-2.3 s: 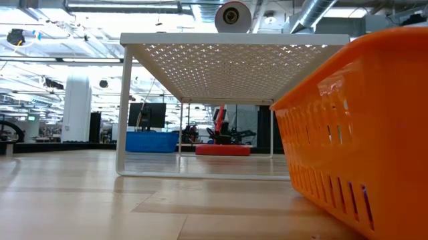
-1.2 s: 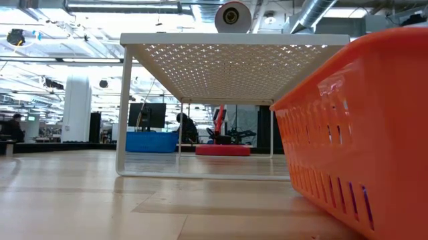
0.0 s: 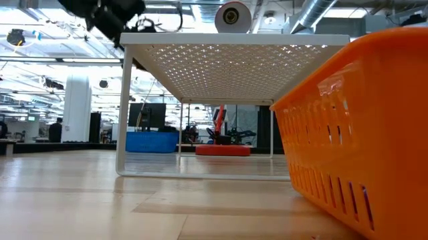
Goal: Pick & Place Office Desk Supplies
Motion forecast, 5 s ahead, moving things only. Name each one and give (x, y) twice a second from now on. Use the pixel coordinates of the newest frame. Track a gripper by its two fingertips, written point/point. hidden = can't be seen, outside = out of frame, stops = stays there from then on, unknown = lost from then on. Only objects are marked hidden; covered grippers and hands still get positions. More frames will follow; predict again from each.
robot's left gripper: (165, 75)/(165, 75) (167, 116)/(167, 116) (161, 126)/(163, 126) (159, 125)/(166, 125) (161, 113)/(166, 113) (166, 91)/(170, 88) (147, 22)/(135, 0) outside outside outside outside
robot's right gripper: outside outside outside outside outside outside (373, 63)/(384, 67) (338, 97)/(350, 98) (320, 114)/(334, 117) (321, 150)/(337, 150) (313, 152)/(326, 153)

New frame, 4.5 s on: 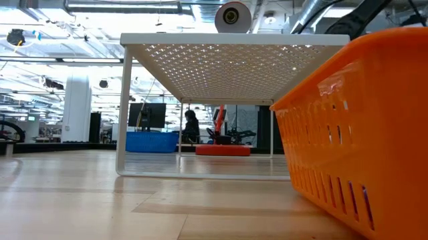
robot's right gripper: (321, 150)/(337, 150) (313, 152)/(326, 153) (320, 154)/(331, 154) (331, 163)/(342, 163) (336, 161)/(337, 161) (343, 144)/(343, 144) (340, 133)/(344, 134) (342, 147)/(356, 147) (347, 155)/(354, 154) (347, 152)/(347, 152) (333, 117)/(333, 118)

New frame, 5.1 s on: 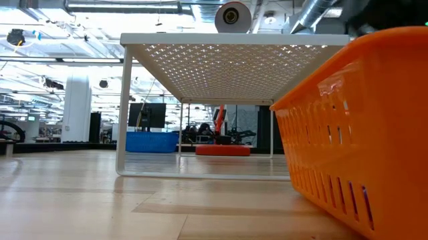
robot's left gripper: outside outside outside outside outside outside outside outside (162, 38)/(162, 38) (166, 96)/(166, 96) (163, 108)/(163, 108)
robot's right gripper: (329, 109)/(329, 109) (309, 14)/(309, 14) outside outside outside outside outside outside outside outside outside

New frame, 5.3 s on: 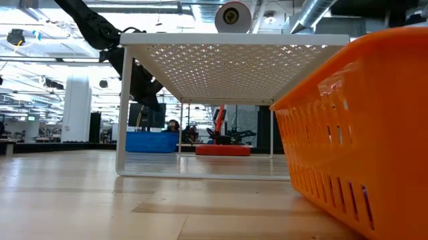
robot's left gripper: (159, 110)/(159, 110) (154, 115)/(154, 115) (150, 127)/(151, 127) (151, 123)/(158, 122) (168, 83)/(173, 76) (173, 12)/outside outside outside (139, 4)/outside outside outside
robot's right gripper: (329, 3)/(331, 9) (321, 84)/(325, 87) (324, 97)/(328, 100) (329, 104)/(333, 105) (361, 144)/(367, 144) (359, 156)/(368, 157) (355, 160)/(363, 160) (355, 157)/(355, 157) (359, 106)/(359, 106) outside outside

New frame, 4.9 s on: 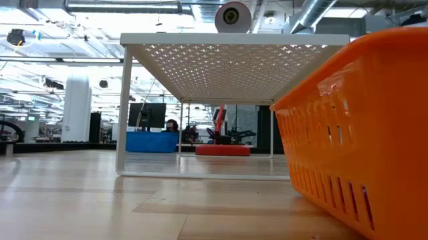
robot's left gripper: outside outside outside outside outside (172, 32)/(172, 32) (161, 88)/(161, 88) (161, 122)/(161, 122) (151, 114)/(157, 114) (128, 117)/(139, 119) (125, 126)/(137, 127)

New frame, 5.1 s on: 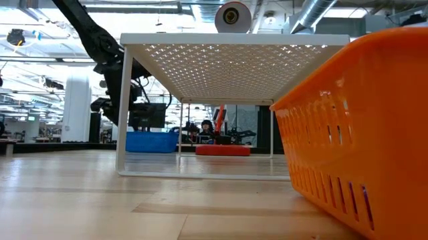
blue plastic basket: (151, 142) (151, 142) (151, 140) (153, 127) (156, 100) (160, 72) (166, 48) (173, 25) (181, 21) (190, 29) (199, 37)
robot's left gripper: (123, 128)/(135, 130) (128, 140)/(138, 140) (133, 140)/(133, 140) (136, 119)/(136, 119) (138, 90)/(138, 90) (148, 81)/(148, 81) (165, 58)/(165, 58) (190, 36)/(190, 36) (193, 35)/(193, 35) (208, 65)/(208, 65) (208, 70)/(208, 70)

